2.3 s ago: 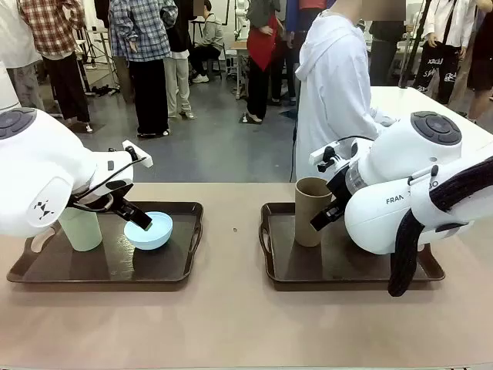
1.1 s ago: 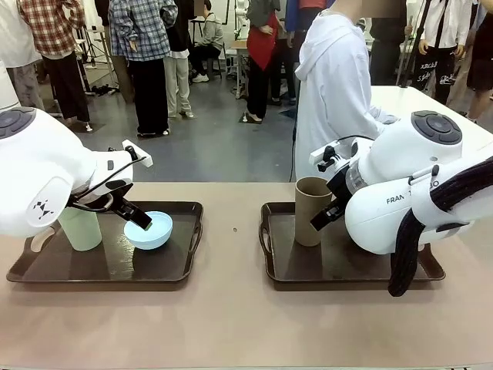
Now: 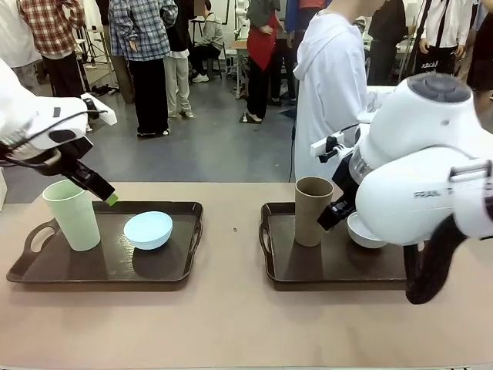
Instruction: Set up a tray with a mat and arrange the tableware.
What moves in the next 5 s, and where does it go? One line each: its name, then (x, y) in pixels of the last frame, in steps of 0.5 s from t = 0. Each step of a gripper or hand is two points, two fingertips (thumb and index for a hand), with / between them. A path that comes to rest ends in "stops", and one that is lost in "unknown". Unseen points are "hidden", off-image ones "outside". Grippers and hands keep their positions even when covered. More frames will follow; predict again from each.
teal cloth mat: hidden hidden hidden hidden hidden (319, 140) (278, 149) (242, 143) (206, 138) (174, 140) (149, 151)
hand on the left: outside outside outside outside outside (301, 131)/(301, 136) (261, 134)/(255, 138) (229, 128)/(224, 131) (197, 123)/(192, 124) (166, 124)/(162, 125) (139, 135)/(134, 136)
hand on the right: outside outside outside outside outside (331, 130)/(334, 133) (303, 141)/(305, 146) (263, 138)/(264, 143) (223, 135)/(222, 141) (188, 139)/(188, 144) (164, 152)/(164, 157)
robot's left gripper: (112, 201)/(85, 183) (74, 218)/(52, 198) (80, 214)/(56, 194) (72, 218)/(57, 213) (20, 183)/(6, 197) outside outside stops
robot's right gripper: (355, 210)/(326, 228) (400, 217)/(363, 242) (388, 218)/(354, 241) (414, 226)/(382, 225) (471, 232)/(445, 214) outside outside outside stops

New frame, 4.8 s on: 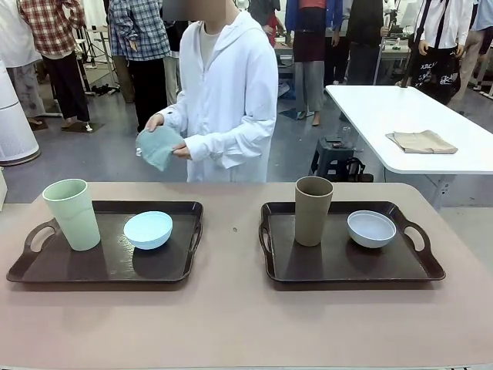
teal cloth mat: (159, 146) (139, 158) (134, 166) (125, 168) (124, 167) (130, 165) (135, 162) (134, 159) (132, 156) (148, 159) (148, 159)
hand on the left: (150, 130)/(146, 132) (125, 141)/(119, 143) (109, 152)/(101, 156) (97, 155)/(89, 159) (96, 154)/(88, 159) (102, 151)/(94, 155) (107, 148)/(100, 152) (112, 134)/(104, 138) (126, 121)/(118, 127) (147, 122)/(141, 128) (151, 125)/(147, 129)
hand on the right: (173, 147)/(173, 153) (158, 157)/(158, 162) (168, 160)/(168, 165) (160, 158)/(161, 163) (160, 156)/(161, 161) (165, 154)/(166, 159) (170, 152)/(171, 157) (167, 156)/(169, 163) (159, 144)/(154, 156) (150, 120)/(148, 136) (153, 121)/(158, 132)
robot's right gripper: outside outside outside outside outside outside outside outside/(488, 201) (435, 169)/(400, 148) (381, 152)/(341, 137) (395, 150)/(355, 132)

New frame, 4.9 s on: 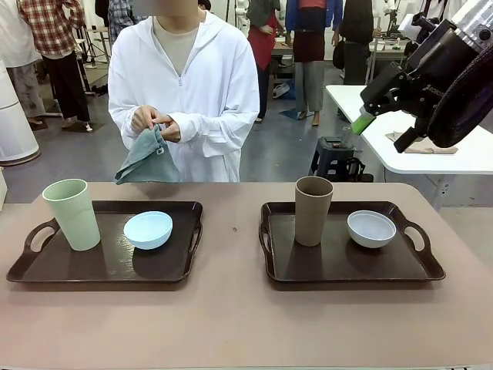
teal cloth mat: (149, 159) (145, 159) (152, 159) (158, 158) (158, 158) (154, 157) (154, 152) (158, 140) (153, 145) (151, 131) (155, 139)
hand on the left: (152, 126)/(147, 129) (149, 119)/(145, 128) (150, 122)/(147, 132) (148, 122)/(147, 132) (143, 124)/(138, 130) (126, 125)/(116, 127) (103, 122)/(91, 123) (92, 114)/(80, 113) (112, 92)/(102, 86) (129, 72)/(132, 76) (153, 87)/(149, 92)
hand on the right: (153, 121)/(159, 133) (156, 120)/(156, 127) (154, 121)/(154, 126) (157, 122)/(158, 128) (163, 125)/(160, 131) (184, 129)/(183, 135) (212, 134)/(212, 140) (230, 138)/(230, 145) (220, 156)/(221, 164) outside outside
robot's left gripper: outside outside outside outside/(9, 178) outside/(10, 178) (4, 189)/(27, 170) (7, 197)/(32, 179) (20, 210)/(43, 191) (25, 216)/(47, 196) (35, 217)/(54, 196) (47, 223)/(63, 200)
robot's right gripper: (395, 149)/(355, 132) (395, 154)/(354, 140) (345, 171)/(300, 164) (305, 176)/(264, 168) (309, 171)/(268, 163) (261, 187)/(220, 182) (228, 193)/(189, 189) (210, 201)/(171, 198) (206, 199)/(167, 197) (202, 207)/(164, 205) (191, 217)/(154, 215)

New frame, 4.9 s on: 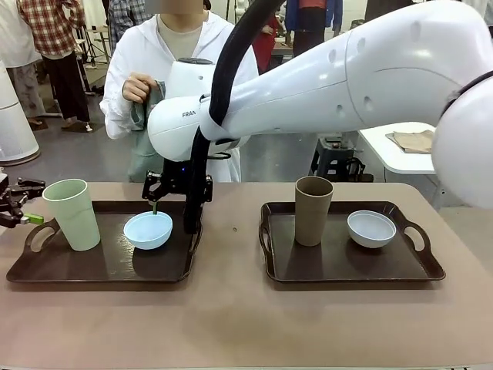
teal cloth mat: (154, 139) (161, 141) (166, 147) (166, 152) (168, 153) (169, 153) hidden hidden hidden (169, 150) (169, 148)
hand on the left: (154, 83)/(150, 88) (149, 104)/(146, 109) (159, 106)/(154, 115) (157, 112)/(151, 121) (157, 115)/(152, 124) (155, 118)/(150, 126) (154, 120)/(149, 127) (153, 121)/(148, 129) (134, 129)/(125, 133) (138, 123)/(134, 129) (138, 116)/(129, 128)
robot's left gripper: (45, 222)/(61, 199) (54, 227)/(70, 204) (54, 227)/(70, 204) (57, 231)/(75, 209) (63, 235)/(81, 213) (61, 242)/(82, 220) (68, 242)/(88, 219) (77, 241)/(98, 219) (94, 235)/(103, 224) (94, 235)/(104, 223) (90, 238)/(105, 219)
robot's right gripper: (193, 215)/(156, 213) (189, 222)/(152, 220) (189, 221)/(152, 220) (188, 225)/(152, 224) (185, 229)/(150, 229) (186, 228)/(151, 228) (185, 229)/(150, 228) (182, 228)/(147, 228) (173, 231)/(157, 230) (172, 231)/(159, 231) (166, 230)/(164, 230)

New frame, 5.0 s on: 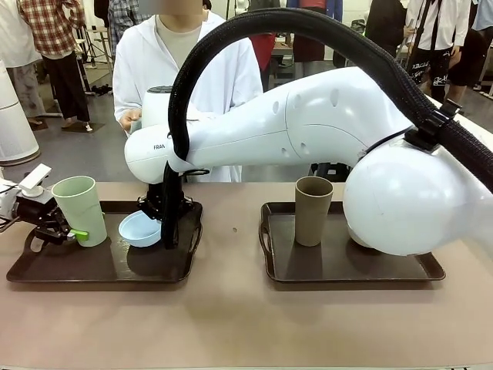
light green cup: (81, 211) (59, 187) (39, 163) (25, 144) stops
light blue bowl: (143, 228) (125, 187) (120, 168) (122, 164) stops
teal cloth mat: (169, 148) (157, 133) (152, 129) (147, 137) (133, 170) (113, 207) (108, 243) (111, 256) stops
hand on the left: (138, 116)/(129, 128) (103, 89)/(93, 94) (84, 74)/(68, 75) (74, 81)/(53, 80) (58, 142)/(47, 145) (23, 195)/(18, 202) (11, 222)/(1, 235) (37, 216)/(24, 227) (71, 197)/(60, 200) outside outside
hand on the right: (187, 121)/(189, 127) (195, 95)/(195, 101) (206, 84)/(204, 91) (214, 95)/(212, 102) (206, 151)/(204, 160) (197, 202)/(196, 210) (196, 227)/(202, 239) (199, 221)/(208, 232) (201, 202)/(206, 210) (213, 173)/(216, 177) outside
robot's left gripper: (90, 238)/(105, 219) (77, 224)/(94, 204) (50, 192)/(71, 167) (35, 181)/(58, 157) stops
robot's right gripper: (166, 230)/(164, 230) (155, 203)/(153, 203) (151, 165)/(149, 165) (157, 169)/(155, 169) stops

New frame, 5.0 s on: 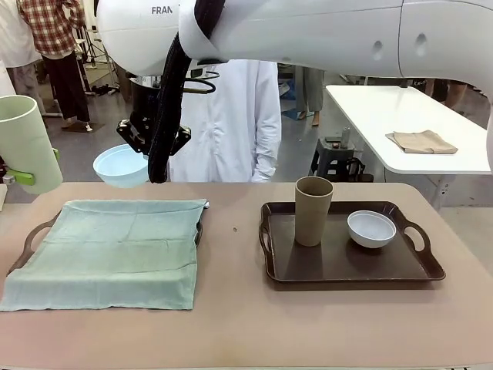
light green cup: (25, 145) (40, 170) (61, 189) (70, 199) (75, 205) (85, 206) (92, 213) stops
light blue bowl: (123, 166) (139, 197) (143, 217) (143, 224) (143, 227) stops
robot's left gripper: (37, 181)/(59, 157) (56, 206)/(77, 183) (76, 221)/(93, 201) (81, 227)/(98, 207) (85, 236)/(102, 216) (96, 231)/(112, 212) (101, 241)/(117, 222) (100, 242)/(117, 221) (99, 248)/(116, 226) (83, 244)/(100, 223) (57, 235)/(76, 215)
robot's right gripper: (157, 171)/(154, 171) (166, 203)/(164, 203) (167, 224)/(165, 223) (167, 227)/(165, 227) (168, 230)/(166, 230) (168, 234)/(167, 234) (168, 234)/(166, 234) (179, 235)/(155, 232) (179, 237)/(155, 234) (186, 235)/(153, 231) (197, 225)/(161, 221)

